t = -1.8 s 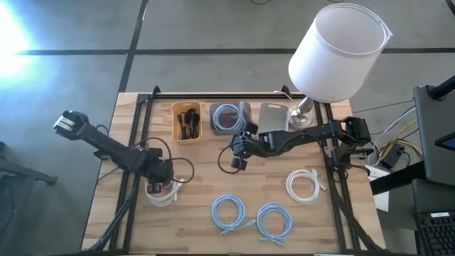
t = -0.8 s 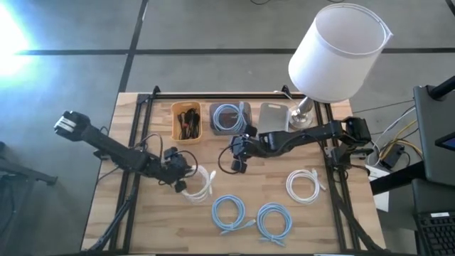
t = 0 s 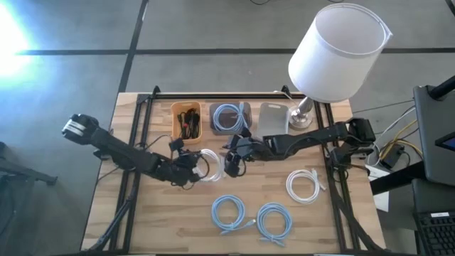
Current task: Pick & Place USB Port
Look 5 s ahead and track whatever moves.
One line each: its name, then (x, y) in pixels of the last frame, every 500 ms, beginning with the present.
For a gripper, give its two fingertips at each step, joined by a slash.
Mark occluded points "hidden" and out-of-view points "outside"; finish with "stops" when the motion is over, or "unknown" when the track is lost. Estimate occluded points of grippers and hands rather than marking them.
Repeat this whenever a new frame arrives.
white coiled cable: (208, 166) (218, 161) (223, 159) (228, 158) (245, 138) (262, 123) (274, 118) (279, 120) (281, 123) (275, 126) (271, 129)
robot's left gripper: (201, 152)/(202, 153) (215, 148)/(215, 149) (220, 148)/(220, 149) (221, 152)/(223, 154) (219, 149)/(221, 154) stops
robot's right gripper: (221, 153)/(223, 147) (222, 153)/(225, 148) (226, 154)/(228, 150) (231, 153)/(231, 153) (246, 140)/(246, 140) (273, 116)/(274, 115) (280, 116)/(281, 116) (281, 118)/(285, 118) (285, 125)/(290, 124) (288, 124)/(294, 121) (284, 161)/(288, 157)

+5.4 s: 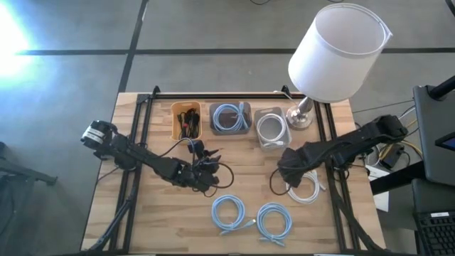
white coiled cable: (304, 186) (304, 186) (302, 188) (287, 183) (272, 157) (269, 133) (269, 127) stops
robot's left gripper: (218, 150)/(220, 154) (218, 150)/(220, 154) (218, 150)/(220, 154) (218, 150)/(220, 154) (218, 149)/(220, 154) (218, 149)/(220, 154) (217, 149)/(220, 154) (217, 149)/(219, 154) (222, 164)/(223, 169) (226, 187)/(226, 193) (225, 197)/(225, 201)
robot's right gripper: (295, 171)/(298, 165) (305, 177)/(308, 169) (304, 179)/(305, 174) (294, 176)/(294, 175) (277, 144)/(277, 144) (278, 119)/(279, 119) (280, 122)/(283, 119) (289, 123)/(294, 119) (281, 133)/(285, 129) (269, 142)/(272, 138) (267, 147)/(269, 144)

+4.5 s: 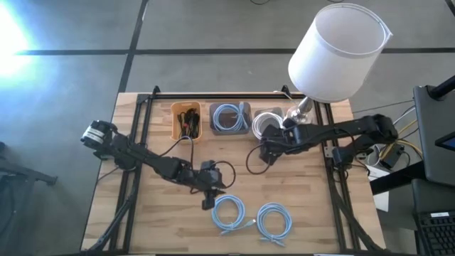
blue coiled cable: (229, 213) (229, 205) (229, 197) (229, 181) (228, 150) (228, 120) (227, 114) stops
robot's left gripper: (226, 187)/(226, 193) (225, 197)/(225, 201) (226, 198)/(226, 200) (225, 154)/(225, 155) (215, 104)/(216, 105) (216, 100)/(217, 101) (218, 94)/(221, 99) (228, 107)/(231, 113) (226, 118)/(228, 123) stops
robot's right gripper: (269, 142)/(272, 138) (267, 147)/(269, 144) (266, 148)/(268, 145) (267, 149)/(268, 146) (266, 150)/(268, 148) (266, 151)/(268, 148) (268, 154)/(270, 151) (273, 190)/(274, 186) (276, 209)/(277, 205) stops

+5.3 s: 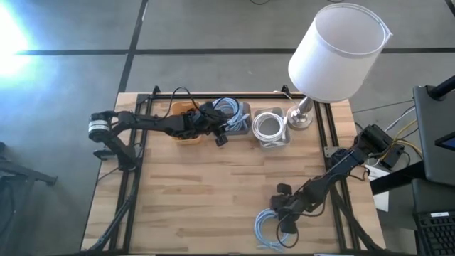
blue coiled cable: (272, 228) (272, 228) (275, 225) (260, 190) (243, 138) (232, 114) (231, 115) (233, 114) (237, 116) stops
robot's left gripper: (227, 118)/(229, 123) (227, 118)/(229, 123) (227, 118)/(229, 123) (226, 118)/(229, 123) (218, 114)/(221, 119) (215, 118)/(217, 124) (215, 118)/(217, 124) (215, 119)/(217, 124) (211, 119)/(214, 124) (192, 123)/(194, 129) (183, 128)/(185, 133)
robot's right gripper: (274, 217)/(274, 210) (275, 214)/(274, 208) (273, 208)/(273, 208) (264, 177)/(264, 177) (254, 117)/(254, 117) (242, 99)/(242, 99) (237, 100)/(238, 100) (243, 101)/(245, 98) (251, 104)/(253, 101) (258, 116)/(260, 113) (267, 148)/(266, 146)

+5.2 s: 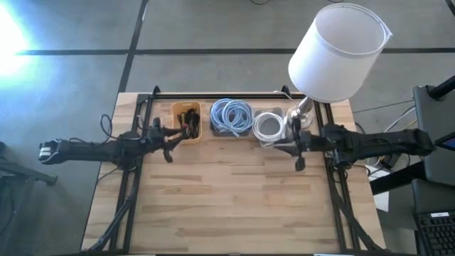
robot's left gripper: (182, 129)/(184, 134) (180, 129)/(182, 134) (183, 137)/(185, 142) (183, 136)/(184, 141) (180, 137)/(182, 142) (179, 141)/(179, 146) stops
robot's right gripper: (274, 146)/(274, 143) (287, 150)/(287, 148) (295, 158)/(294, 156) (293, 159)/(292, 157) stops

